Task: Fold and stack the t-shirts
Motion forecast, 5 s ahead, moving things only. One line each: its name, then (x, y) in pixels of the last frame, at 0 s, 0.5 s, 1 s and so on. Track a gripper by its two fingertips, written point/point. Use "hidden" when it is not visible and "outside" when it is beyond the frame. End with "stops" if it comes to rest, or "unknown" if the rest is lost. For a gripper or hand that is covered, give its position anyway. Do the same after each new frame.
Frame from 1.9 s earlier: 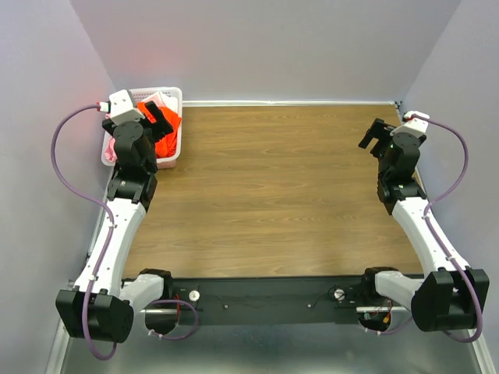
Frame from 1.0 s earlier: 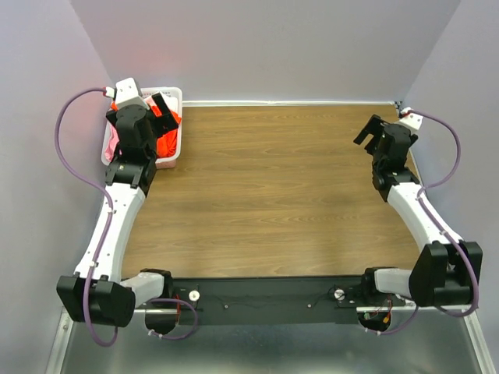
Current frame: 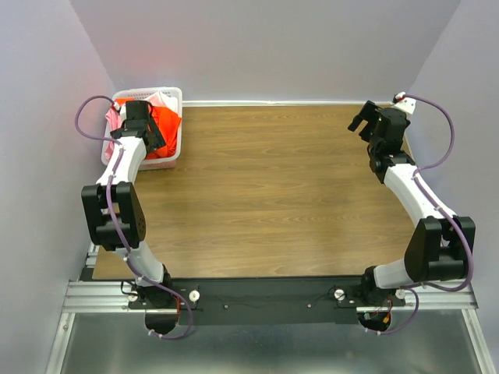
orange t-shirt: (151, 129) (151, 129) (155, 124) (224, 81) (266, 136) (272, 146) (274, 148) (274, 148) (274, 148) (273, 146) (271, 137)
robot's left gripper: (132, 156)/(154, 146) (142, 145)/(142, 145) (144, 100)/(144, 100) (208, 11)/(208, 11) (229, 81)/(240, 78) (231, 143)/(244, 143) (246, 165)/(254, 166) (261, 178)/(268, 179) (263, 176)/(273, 176) (268, 173)/(274, 173) (264, 170)/(264, 170)
robot's right gripper: (357, 118)/(380, 129) (359, 116)/(382, 127) (359, 111)/(383, 121) (360, 107)/(384, 117) (360, 117)/(385, 126) (329, 140)/(349, 145) (304, 146)/(319, 149) (295, 154)/(305, 156) (294, 155)/(301, 157) (294, 156)/(298, 157) (296, 147)/(296, 147)

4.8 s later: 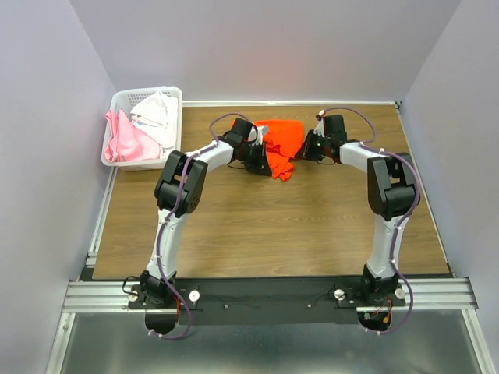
orange t-shirt: (273, 146) (270, 128) (273, 109) (281, 90) (295, 77) (299, 81) (302, 80) (306, 78) (317, 105) (319, 142) (311, 176)
robot's left gripper: (271, 174)/(271, 174) (223, 133)/(223, 133) (188, 75)/(188, 75) (190, 44)/(190, 44) (199, 17)/(199, 17) (212, 44)/(212, 44) (218, 41)/(218, 41) (215, 41)/(215, 41) (200, 50)/(200, 50) (220, 80)/(220, 80) (223, 107)/(235, 106)
robot's right gripper: (295, 156)/(295, 156) (328, 109)/(328, 109) (382, 55)/(382, 55) (402, 34)/(402, 34) (428, 10)/(428, 10) (421, 19)/(421, 19) (400, 19)/(400, 19) (422, 6)/(422, 6) (471, 8)/(471, 8) (406, 38)/(406, 38) (354, 76)/(379, 82)

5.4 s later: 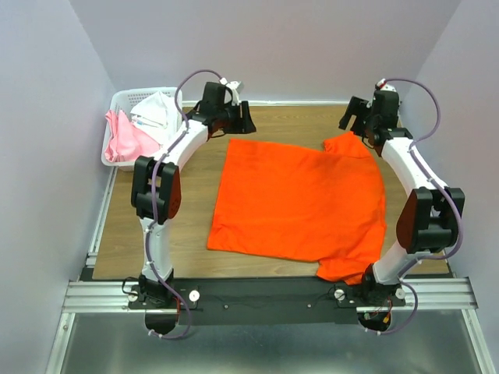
orange t-shirt: (304, 205) (304, 205) (305, 201) (303, 189) (298, 177) (295, 173) (295, 173) (294, 169) (292, 160) stops
robot's left gripper: (243, 129)/(254, 129) (247, 151)/(258, 150) (244, 155)/(255, 156) (239, 145)/(249, 144) (230, 133)/(240, 132) (233, 123)/(242, 122) (239, 151)/(249, 153) (228, 157)/(238, 158) (228, 146)/(237, 146) (223, 146)/(234, 146) (207, 171)/(218, 170)
robot's right gripper: (342, 121)/(364, 128) (334, 149)/(355, 156) (329, 158)/(348, 164) (323, 141)/(341, 146) (310, 125)/(326, 130) (314, 116)/(330, 120) (320, 152)/(338, 157) (321, 158)/(339, 162) (320, 147)/(337, 152) (318, 145)/(336, 150) (321, 141)/(339, 148)

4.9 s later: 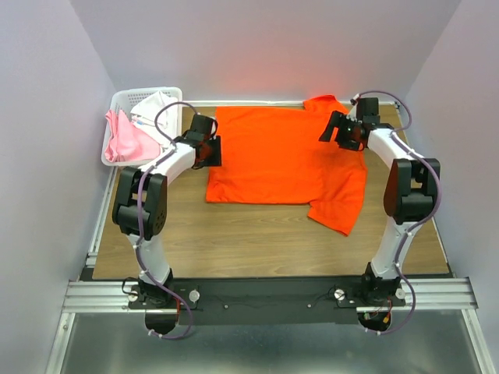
orange t-shirt: (292, 159) (292, 159) (292, 159) (292, 159) (292, 159) (291, 159) (290, 158) (289, 160) (288, 162) (285, 166) (281, 162)
robot's left gripper: (208, 165)/(219, 164) (202, 185)/(213, 184) (202, 196)/(212, 194) (210, 197)/(211, 197) (214, 190)/(214, 190) (210, 188)/(210, 188) (210, 192)/(210, 192) (209, 196)/(209, 196) (206, 198)/(206, 198) (203, 210)/(203, 210) (201, 188)/(201, 188)
robot's right gripper: (321, 140)/(339, 146) (323, 158)/(341, 165) (324, 166)/(342, 172) (326, 172)/(345, 179) (334, 190)/(354, 198) (342, 213)/(357, 222) (340, 227)/(352, 234) (343, 232)/(345, 233) (346, 235)/(346, 235) (348, 238)/(348, 238) (346, 199)/(346, 199)

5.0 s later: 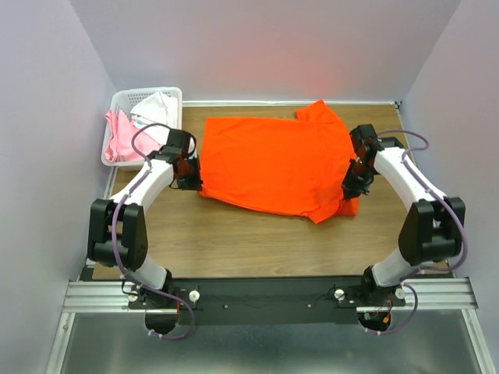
orange t-shirt: (281, 162) (279, 153) (279, 148) (279, 146) (279, 146) (279, 146) (280, 146) (280, 155) (280, 169) stops
robot's left gripper: (201, 188)/(201, 188) (202, 168)/(202, 168) (203, 150)/(203, 150) (206, 146)/(206, 146) (201, 137)/(209, 135) (213, 148)/(221, 147) (215, 159)/(223, 158) (213, 167)/(220, 166) (210, 189)/(218, 188) (209, 183)/(218, 182) (209, 178)/(218, 178)
robot's right gripper: (346, 199)/(346, 199) (339, 160)/(339, 160) (338, 144)/(338, 144) (341, 141)/(341, 141) (330, 134)/(346, 139) (331, 155)/(346, 160) (333, 174)/(345, 178) (336, 183)/(348, 187) (339, 200)/(351, 204) (322, 185)/(333, 189) (307, 158)/(318, 161)

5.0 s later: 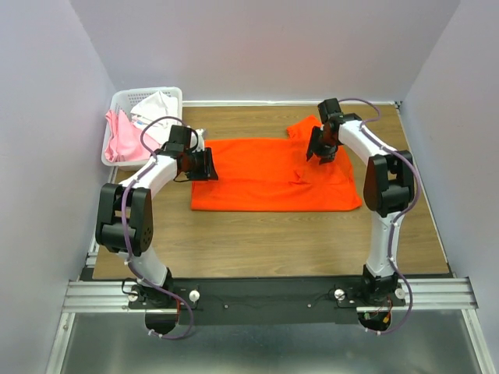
orange t-shirt: (280, 171) (280, 171) (283, 175) (289, 183) (295, 189) stops
robot's left gripper: (209, 179)/(218, 178) (209, 167)/(218, 166) (212, 176)/(220, 176) (224, 180)/(232, 181) (225, 157)/(234, 158) (212, 132)/(219, 132) (213, 135)/(220, 135) (213, 137)/(220, 136) (213, 140)/(220, 139) (215, 140)/(222, 140) (217, 142)/(223, 141)
robot's right gripper: (307, 160)/(318, 163) (308, 161)/(320, 164) (317, 177)/(331, 180) (330, 192)/(344, 197) (331, 182)/(347, 188) (327, 147)/(342, 152) (338, 134)/(352, 139) (335, 134)/(346, 137) (340, 137)/(341, 137) stops

